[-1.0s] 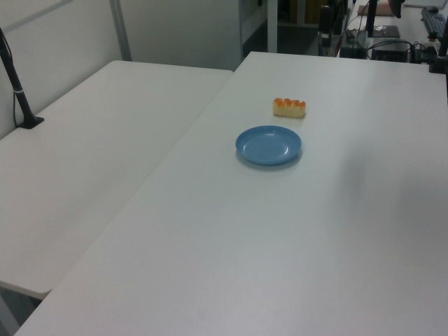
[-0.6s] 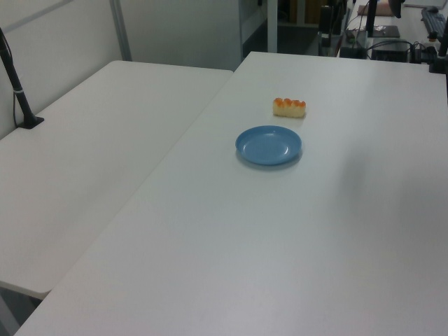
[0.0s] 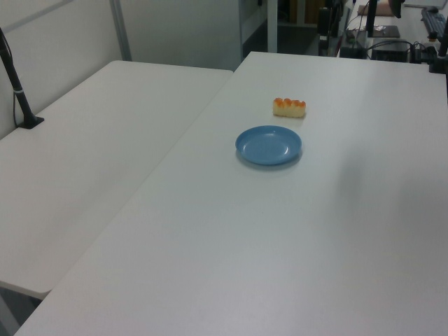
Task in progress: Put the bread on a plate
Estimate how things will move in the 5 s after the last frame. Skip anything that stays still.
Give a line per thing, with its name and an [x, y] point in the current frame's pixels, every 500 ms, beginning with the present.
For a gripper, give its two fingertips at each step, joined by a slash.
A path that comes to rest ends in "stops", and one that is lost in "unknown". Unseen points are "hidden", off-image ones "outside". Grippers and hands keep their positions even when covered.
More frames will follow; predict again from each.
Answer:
small bread loaf with orange top: [289, 108] [289, 108] [289, 108] [289, 108] [289, 108] [289, 108] [289, 108] [289, 108] [288, 107] [280, 93] [262, 107]
gripper: [333, 36]/[324, 48] [332, 37]/[323, 50] [319, 40]/[310, 53] [304, 60]/[294, 74] [292, 76]/[282, 90] [295, 89]/[283, 103] [296, 100]/[285, 113] [297, 106]/[287, 119] [294, 110]/[290, 116] [285, 96]/[280, 101] [268, 110]/[262, 116]

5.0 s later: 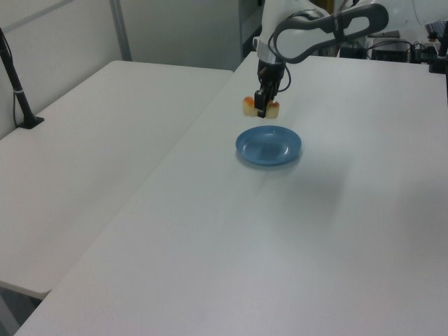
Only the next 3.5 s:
small bread loaf with orange top: [261, 108] [253, 133] [261, 140] [268, 144] stops
gripper: [267, 111]/[261, 117] [259, 137]/[254, 144] [267, 140]/[261, 149] [274, 132]/[264, 149] [273, 121]/[262, 137] [290, 78]/[278, 91] [326, 52]/[316, 64] [332, 56]/[323, 68]

